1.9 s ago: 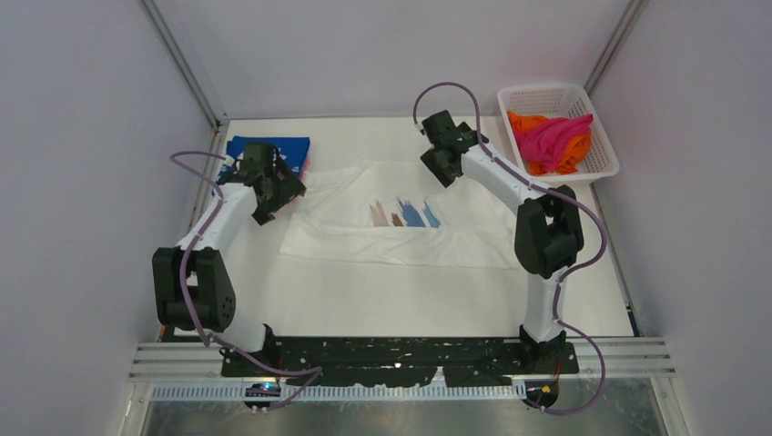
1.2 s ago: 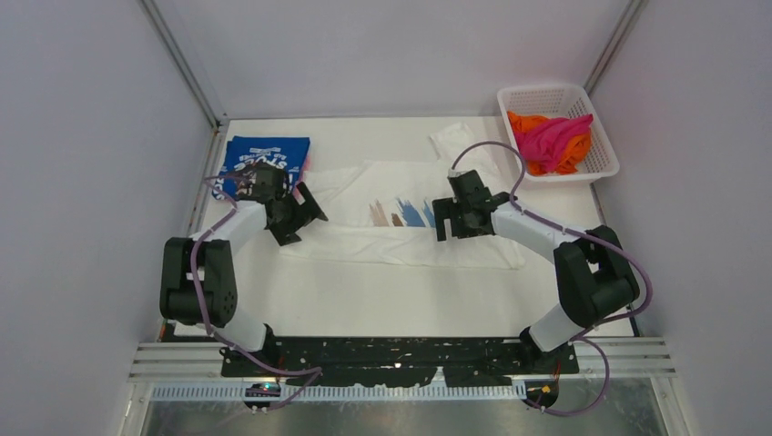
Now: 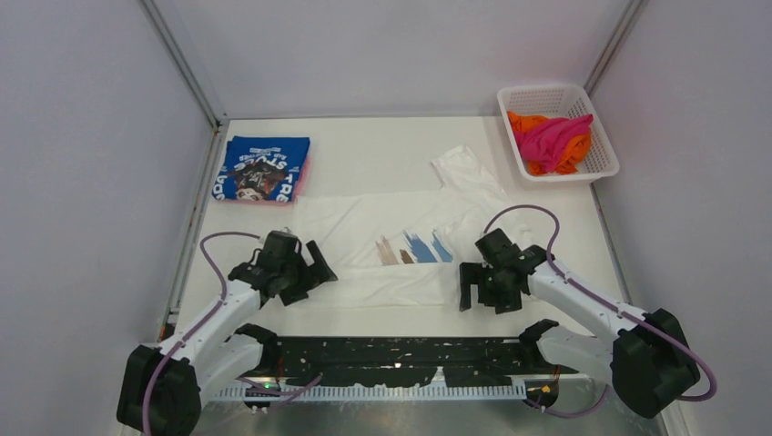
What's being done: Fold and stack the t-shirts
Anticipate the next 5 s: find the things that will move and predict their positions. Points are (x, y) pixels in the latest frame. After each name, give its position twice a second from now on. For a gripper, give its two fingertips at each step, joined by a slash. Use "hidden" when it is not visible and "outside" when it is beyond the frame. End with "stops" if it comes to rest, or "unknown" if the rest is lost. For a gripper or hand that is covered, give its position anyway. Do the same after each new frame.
white t-shirt with brushstroke print: (416, 243) (413, 249) (413, 254) (413, 261) stops
robot's left gripper: (306, 296)/(334, 279) (300, 309)/(329, 292) (310, 267)/(340, 252) (302, 255)/(333, 240) (283, 236)/(313, 219) (290, 215)/(316, 202) (293, 209)/(320, 194) (295, 203)/(321, 190) (303, 216)/(328, 202) (308, 216)/(329, 203) (314, 222)/(326, 216)
robot's right gripper: (461, 309)/(495, 311) (455, 288)/(489, 288) (449, 246)/(480, 252) (456, 268)/(487, 276) (460, 265)/(492, 272) (454, 238)/(486, 241) (457, 236)/(490, 238) (461, 233)/(495, 234) (444, 232)/(475, 230) (436, 243)/(466, 241) (439, 239)/(468, 236)

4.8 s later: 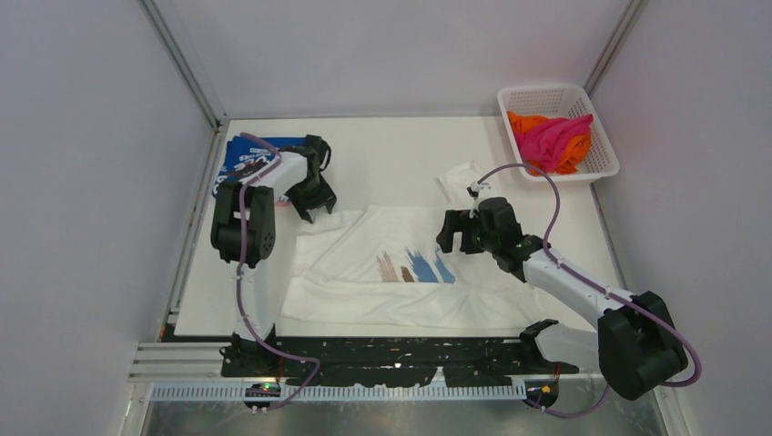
white t-shirt with brushstroke print: (414, 264) (414, 264) (414, 264) (414, 264) (414, 264) (414, 265) (414, 266) (413, 267) (412, 276) (410, 281) (409, 283)
robot's left gripper: (312, 221)/(329, 212) (320, 214)/(321, 214) (319, 216)/(320, 216) (318, 218)/(318, 218) (317, 216)/(318, 216) (317, 214)/(318, 214) (315, 218)/(316, 217) (314, 208)/(315, 208) (314, 226)/(314, 226) (311, 246)/(312, 245) (309, 265)/(314, 262)
robot's right gripper: (438, 240)/(468, 237) (441, 238)/(471, 235) (452, 187)/(484, 192) (447, 149)/(477, 153) (454, 165)/(477, 168) (468, 172)/(470, 172) (479, 178)/(480, 178) (488, 179)/(489, 179) (483, 210)/(485, 210) (490, 242)/(492, 241) (488, 277)/(490, 277)

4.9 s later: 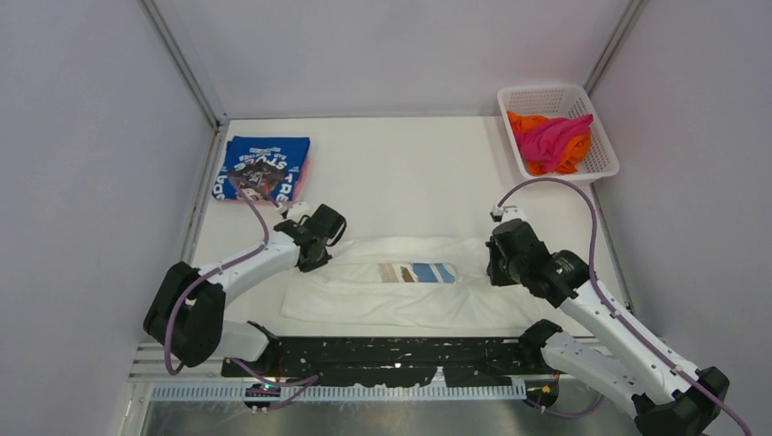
white t-shirt with brushstroke print: (409, 283) (409, 283) (409, 283) (405, 272) (399, 246) (397, 233) (395, 237) (393, 238) (395, 238) (409, 220) (415, 211)
robot's left gripper: (310, 263)/(314, 261) (286, 256)/(321, 242) (309, 263)/(341, 250) (304, 266)/(334, 250) (308, 281)/(335, 262) (333, 297)/(362, 283) (328, 312)/(361, 305) (331, 298)/(365, 303) (356, 305)/(386, 318) (398, 299)/(427, 312) (364, 287)/(396, 298)
robot's right gripper: (490, 271)/(491, 271) (463, 304)/(497, 297) (458, 270)/(490, 276) (458, 258)/(484, 273) (433, 182)/(455, 197) (400, 145)/(423, 154) (389, 141)/(414, 146) (380, 174)/(409, 172) (389, 210)/(417, 210) (397, 161)/(423, 165) (418, 166)/(448, 166)

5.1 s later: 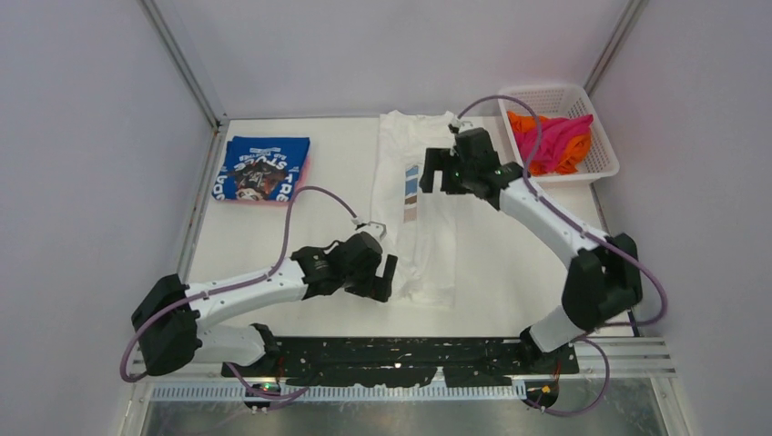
white t-shirt with brushstroke print: (415, 211) (415, 211) (415, 211) (415, 211) (414, 211) (413, 212) (411, 214) (408, 223) (405, 232) (402, 233) (403, 214)
robot's left gripper: (358, 282)/(390, 292) (364, 285)/(387, 293) (381, 291)/(394, 296) (384, 295)/(387, 296) (382, 296)/(383, 297) (382, 299)/(382, 299) (380, 302)/(381, 303) (370, 306)/(371, 306) (359, 322)/(359, 322) (358, 316)/(359, 316) (369, 234)/(370, 234)
robot's right gripper: (423, 185)/(455, 185) (439, 273)/(467, 276) (442, 300)/(459, 303) (442, 309)/(455, 311) (441, 306)/(453, 308) (434, 304)/(448, 307) (432, 301)/(450, 307) (444, 309)/(445, 309) (440, 318)/(441, 319) (434, 313)/(435, 313) (440, 243)/(441, 244)

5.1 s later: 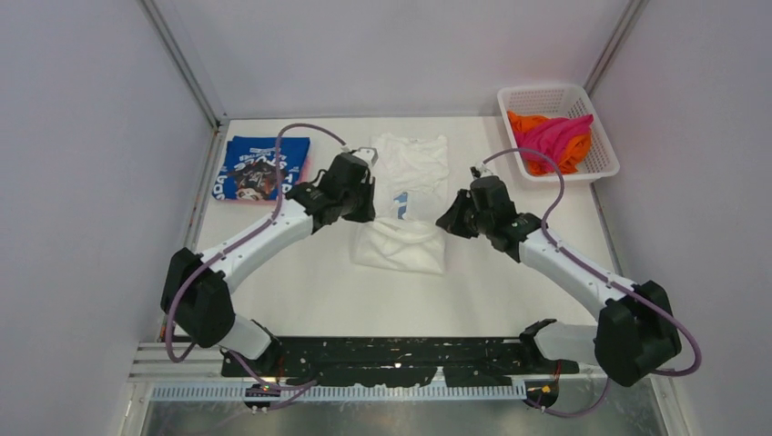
white t-shirt with brushstroke print: (404, 208) (404, 200) (404, 196) (404, 196) (404, 196) (404, 196) (404, 197) (401, 205) (399, 223) (401, 233) (402, 224)
robot's left gripper: (372, 213)/(372, 213) (373, 190)/(374, 190) (363, 172)/(390, 175) (331, 215)/(363, 213) (342, 238)/(369, 234) (354, 244)/(364, 242) (361, 247)/(361, 247) (360, 251)/(360, 251) (353, 276)/(354, 276) (345, 246)/(346, 246) (353, 193)/(354, 193)
robot's right gripper: (439, 224)/(440, 224) (437, 203)/(438, 204) (433, 180)/(453, 190) (408, 204)/(434, 207) (366, 182)/(390, 181) (386, 188)/(412, 186) (432, 243)/(458, 248) (433, 255)/(435, 255) (442, 273)/(443, 272) (442, 246)/(443, 246) (447, 204)/(448, 205)

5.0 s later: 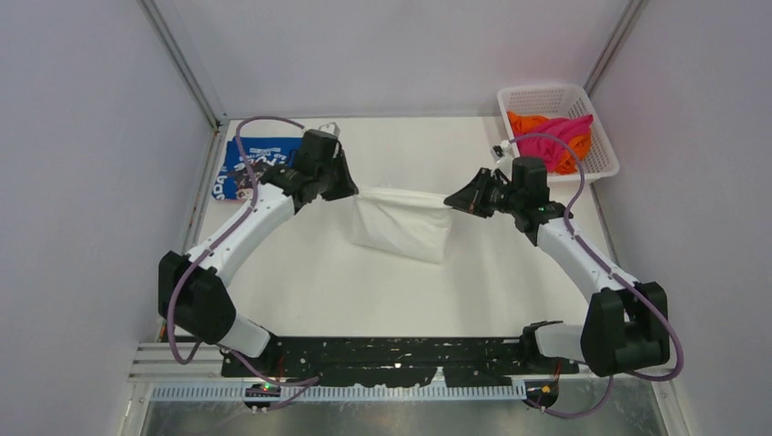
white t-shirt with brushstroke print: (402, 223) (402, 217) (403, 216) (406, 231) (409, 253) (409, 263) (411, 263) (400, 251) (359, 218) (306, 176) (282, 157)
robot's left gripper: (354, 190)/(355, 190) (364, 178)/(367, 177) (360, 177)/(390, 171) (378, 201)/(404, 190) (369, 250)/(399, 244) (355, 244)/(387, 238) (365, 268)/(385, 265) (375, 251)/(376, 251) (321, 199)/(322, 199) (285, 156)/(286, 157) (268, 130)/(269, 130)
robot's right gripper: (447, 202)/(448, 202) (446, 196)/(449, 199) (439, 175)/(459, 189) (416, 188)/(435, 201) (418, 228)/(438, 237) (443, 206)/(468, 212) (473, 227)/(503, 234) (483, 232)/(515, 240) (492, 231)/(526, 240) (495, 232)/(529, 241) (498, 233)/(532, 243)

